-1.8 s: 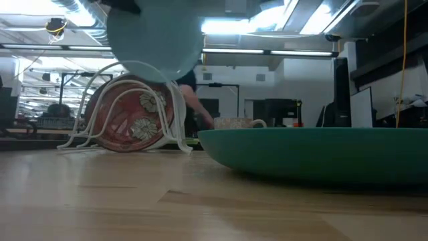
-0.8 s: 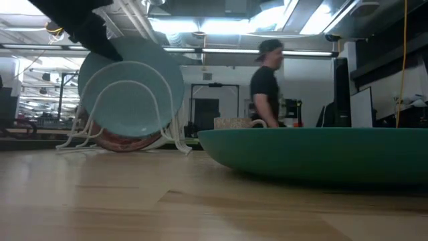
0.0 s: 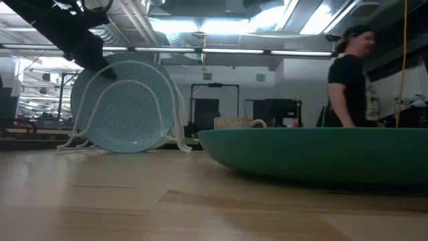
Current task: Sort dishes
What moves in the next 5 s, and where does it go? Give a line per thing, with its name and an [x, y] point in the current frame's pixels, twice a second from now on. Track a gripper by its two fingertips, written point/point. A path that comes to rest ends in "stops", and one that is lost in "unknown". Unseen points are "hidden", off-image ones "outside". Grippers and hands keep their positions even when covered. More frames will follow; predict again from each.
light blue patterned plate: [124, 102] [126, 104] [127, 106] [129, 107] stops
green plate: [334, 155] [334, 155] [334, 155] [334, 155] [334, 155] [334, 155] [334, 155] [327, 153] [321, 139] [328, 144] [299, 135]
robot's left gripper: [115, 78]/[116, 79] [114, 79]/[118, 80] [118, 71]/[122, 71] [118, 69]/[122, 69] [115, 59]/[120, 57] [112, 53]/[117, 50] [113, 55]/[116, 49] stops
robot's right gripper: outside [242, 24]/[237, 26] [237, 25]/[232, 27] [231, 27]/[227, 28] [233, 27]/[228, 29] [278, 44]/[270, 46] [282, 111]/[270, 112] [280, 134]/[271, 134] [286, 146]/[279, 149] [280, 156]/[277, 157] [257, 122]/[257, 122]

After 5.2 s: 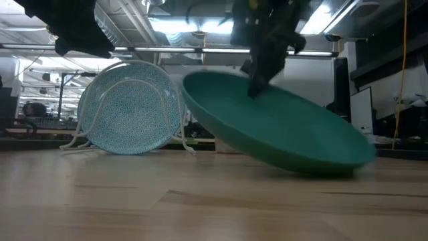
green plate: [277, 123] [212, 39] [198, 35] [185, 30] [168, 45] [165, 70] [162, 89] [154, 106] [152, 109] stops
robot's left gripper: [112, 57]/[115, 51] [111, 57]/[115, 51] [113, 63]/[117, 57] [115, 70]/[119, 66] [115, 70]/[119, 66] [115, 71]/[119, 66] [120, 65]/[124, 60] [126, 58]/[129, 53] [116, 34]/[118, 25] [100, 31]/[97, 21] [103, 28]/[96, 17]
robot's right gripper: [251, 96]/[251, 96] [233, 21]/[233, 21] outside outside [200, 23]/[200, 23] [195, 42]/[195, 42] [187, 64]/[188, 63] [180, 71]/[182, 70] [189, 33]/[191, 33] [232, 1]/[232, 2] [254, 14]/[255, 15]

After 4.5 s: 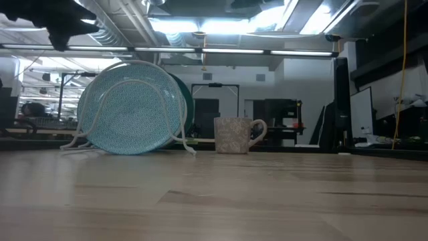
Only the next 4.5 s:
robot's left gripper: [100, 31]/[97, 21] [103, 28]/[96, 17] [104, 38]/[98, 28] [104, 38]/[98, 29] [104, 47]/[98, 38] [98, 73]/[92, 67] [87, 94]/[81, 91] stops
robot's right gripper: [232, 1]/[232, 2] [254, 14]/[255, 15] [278, 30]/[278, 32] [315, 18]/[314, 21] [321, 58]/[320, 60] [325, 88]/[323, 88] [333, 111]/[331, 110] stops

